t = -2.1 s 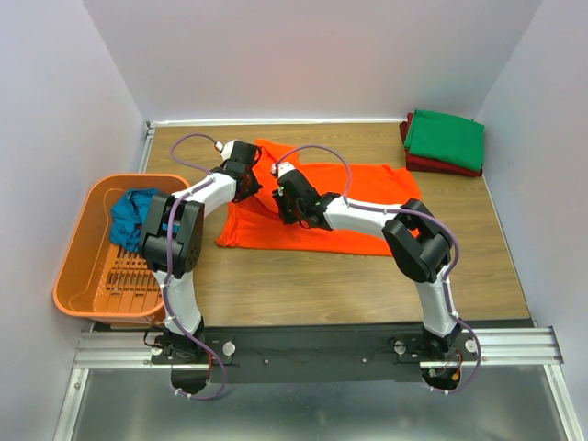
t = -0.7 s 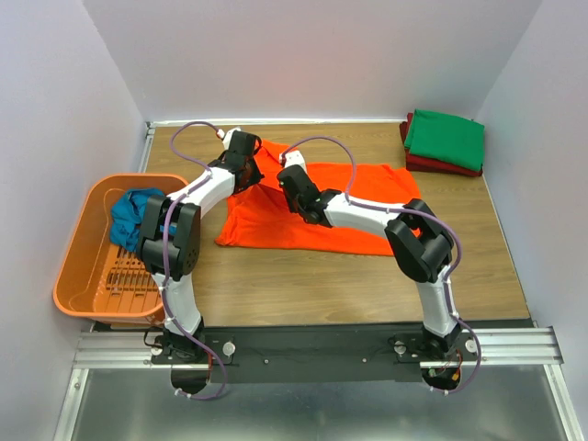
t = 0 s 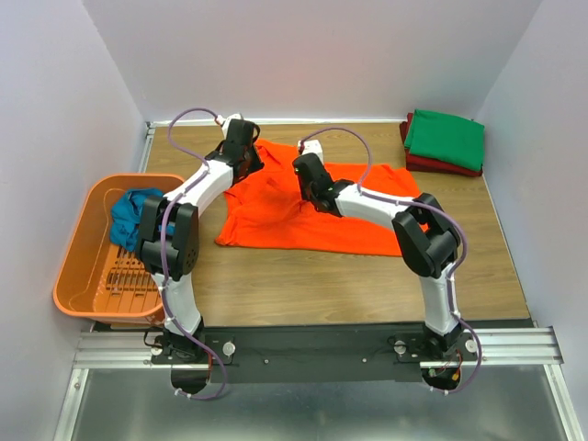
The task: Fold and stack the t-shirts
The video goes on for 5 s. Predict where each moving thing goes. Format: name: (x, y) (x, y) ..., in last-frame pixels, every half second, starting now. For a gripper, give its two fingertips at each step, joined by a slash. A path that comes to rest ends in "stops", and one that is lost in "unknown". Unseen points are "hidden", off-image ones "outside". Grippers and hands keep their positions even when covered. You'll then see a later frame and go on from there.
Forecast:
orange t-shirt: (318, 204) (319, 204) (320, 206) (320, 215) (314, 229) (311, 233) (311, 233) (311, 233) (313, 232) stops
robot's left gripper: (251, 166)/(258, 163) (255, 150)/(261, 147) (253, 178)/(257, 175) (249, 198)/(253, 195) (244, 211)/(249, 208) (236, 203)/(241, 200) (235, 161)/(240, 158) (234, 166)/(239, 164) (235, 171)/(244, 168) (242, 170)/(251, 167) (249, 162)/(249, 162)
robot's right gripper: (305, 187)/(312, 186) (303, 186)/(320, 183) (336, 184)/(353, 188) (342, 213)/(359, 219) (335, 229)/(352, 236) (348, 200)/(364, 210) (372, 172)/(384, 177) (379, 179)/(386, 181) (391, 182)/(391, 182) (407, 183)/(407, 183) (409, 185)/(409, 185)

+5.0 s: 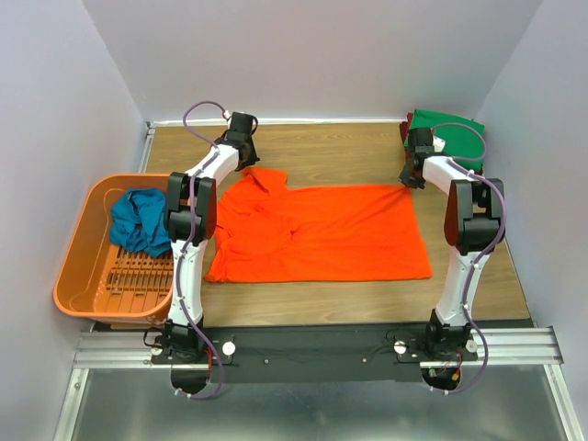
robot's left gripper: (249, 162)/(249, 162) (245, 160)/(250, 158) (234, 164)/(242, 160) (241, 178)/(247, 175) (243, 183)/(246, 182) (240, 185)/(242, 185) (240, 185)/(242, 185) (240, 185)/(241, 184) (236, 167)/(242, 165) (238, 132)/(249, 131) (246, 132)/(261, 136)
robot's right gripper: (409, 185)/(409, 185) (399, 178)/(414, 186) (323, 143)/(337, 145) (288, 164)/(299, 166) (277, 170)/(286, 172) (284, 173)/(285, 173) (293, 172)/(293, 172) (301, 176)/(302, 176) (299, 165)/(309, 170) (325, 159)/(335, 163) (349, 165)/(359, 170)

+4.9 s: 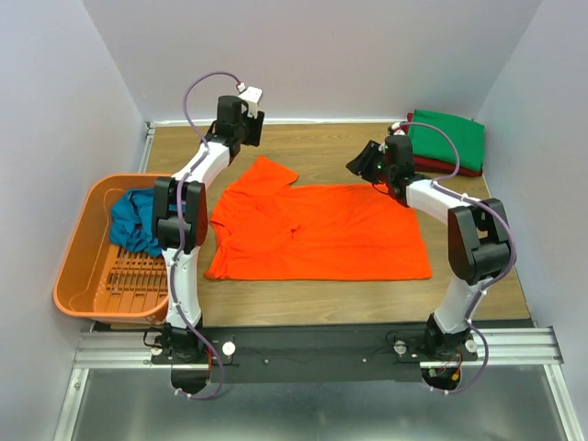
orange t-shirt: (315, 228) (315, 228) (315, 228) (315, 228) (315, 228) (315, 226) (316, 222) (317, 214) (318, 210) (318, 212) (318, 220)
robot's left gripper: (245, 129)/(260, 133) (257, 149)/(270, 154) (256, 155)/(267, 158) (259, 159)/(267, 161) (266, 164)/(266, 164) (268, 144)/(268, 144) (270, 142)/(270, 142) (271, 130)/(271, 130) (271, 124)/(271, 124) (261, 146)/(261, 146) (256, 175)/(256, 175)
robot's right gripper: (346, 165)/(357, 170) (354, 164)/(364, 169) (359, 164)/(369, 169) (363, 163)/(373, 169) (383, 163)/(393, 170) (408, 177)/(419, 185) (410, 183)/(415, 187) (412, 183)/(412, 183) (418, 175)/(418, 175) (425, 180)/(425, 180) (424, 195)/(425, 195)

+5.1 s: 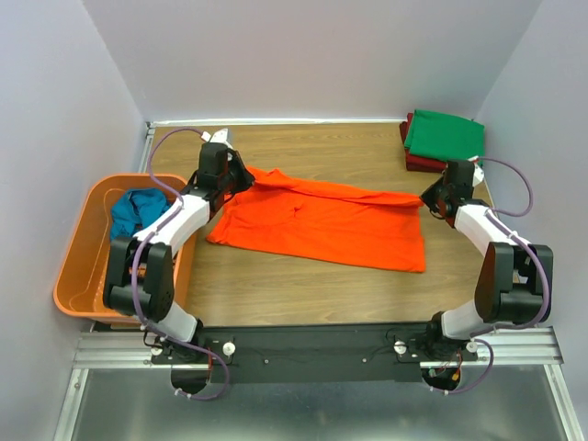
robot's left gripper: (254, 177)/(254, 177) (248, 180)/(248, 180) (245, 191)/(245, 191) (249, 199)/(249, 199) (249, 198)/(249, 198) (250, 198)/(250, 198) (250, 198)/(250, 198) (250, 198)/(250, 198) (250, 198)/(250, 198) (250, 198)/(250, 198) (246, 193)/(246, 193)
robot's right gripper: (424, 197)/(424, 197) (425, 200)/(426, 201) (421, 204)/(426, 209) (412, 218)/(418, 225) (414, 217)/(420, 224) (413, 222)/(420, 229) (415, 221)/(421, 228) (416, 221)/(422, 228) (416, 218)/(422, 224) (416, 222)/(420, 226) (420, 222)/(420, 222)

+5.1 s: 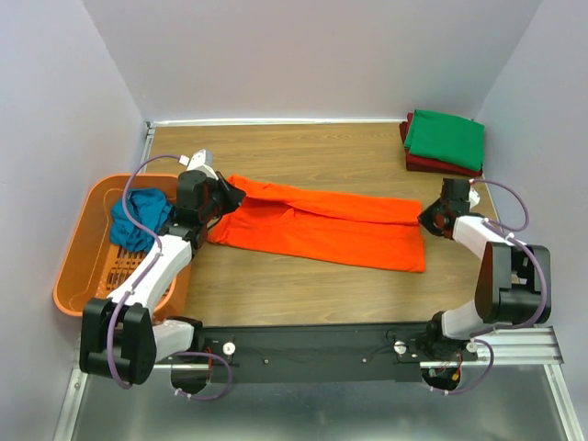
orange t-shirt: (318, 225) (318, 225) (318, 226) (318, 227) (318, 227) (318, 227) (318, 227) (316, 235) (313, 246) (314, 249) (316, 251)
robot's left gripper: (244, 192)/(244, 192) (235, 191)/(235, 191) (236, 197)/(236, 197) (235, 206)/(235, 206) (236, 218)/(236, 218) (241, 221)/(246, 217) (265, 188)/(265, 188) (277, 193)/(277, 193) (289, 173)/(289, 173) (285, 142)/(285, 142) (257, 205)/(257, 205)
robot's right gripper: (421, 221)/(421, 221) (424, 217)/(424, 217) (423, 223)/(423, 223) (422, 230)/(422, 230) (421, 231)/(423, 233) (411, 214)/(420, 223) (374, 206)/(385, 212) (376, 219)/(387, 226) (365, 255)/(374, 264) (383, 235)/(395, 247) (393, 243)/(405, 256)

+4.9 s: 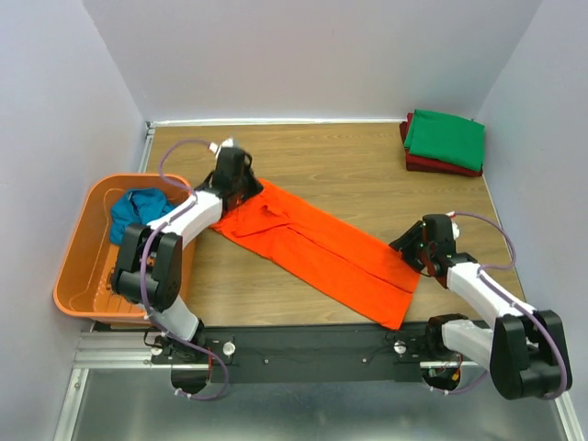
orange t-shirt: (316, 251) (317, 251) (319, 251) (319, 251) (319, 251) (324, 247) (319, 233) (315, 230) (311, 228) (305, 231) (303, 226)
robot's left gripper: (262, 186)/(262, 186) (272, 197)/(272, 197) (282, 178)/(282, 178) (263, 158)/(270, 156) (255, 218)/(273, 213) (277, 183)/(293, 181) (273, 159)/(289, 156) (261, 141)/(278, 137) (249, 192)/(266, 187) (260, 173)/(275, 168) (271, 156)/(287, 153)
robot's right gripper: (391, 244)/(403, 257) (391, 217)/(406, 229) (390, 216)/(407, 225) (388, 216)/(406, 225) (385, 216)/(403, 225) (383, 219)/(401, 227) (357, 245)/(378, 248) (347, 260)/(369, 259) (323, 271)/(346, 269) (304, 257)/(328, 261) (328, 246)/(354, 251)

